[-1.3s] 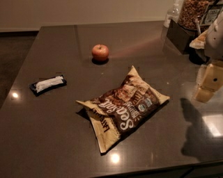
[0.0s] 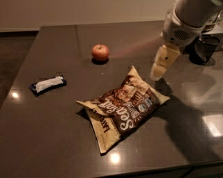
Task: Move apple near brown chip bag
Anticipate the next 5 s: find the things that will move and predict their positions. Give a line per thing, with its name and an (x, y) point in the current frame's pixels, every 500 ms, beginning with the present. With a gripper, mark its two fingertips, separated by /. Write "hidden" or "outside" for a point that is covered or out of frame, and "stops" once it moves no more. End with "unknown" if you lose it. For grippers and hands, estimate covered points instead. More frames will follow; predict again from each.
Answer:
robot gripper: (154, 79)/(154, 66) (137, 69)/(139, 59) (125, 64)/(127, 54) (115, 62)/(118, 51) (106, 58)/(110, 48) (100, 59)/(106, 47) (94, 60)/(101, 47) (90, 61)/(99, 47) (91, 60)/(100, 48) (93, 59)/(102, 49) (95, 60)/(103, 51)

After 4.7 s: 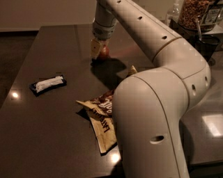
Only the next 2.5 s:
red apple: (101, 52) (103, 55) (105, 58) (107, 62) (112, 68) (113, 72)
robot gripper: (94, 58)/(102, 49) (95, 61)/(104, 51) (96, 63)/(105, 54) (98, 67)/(108, 57) (102, 74)/(111, 64) (104, 79)/(113, 69)

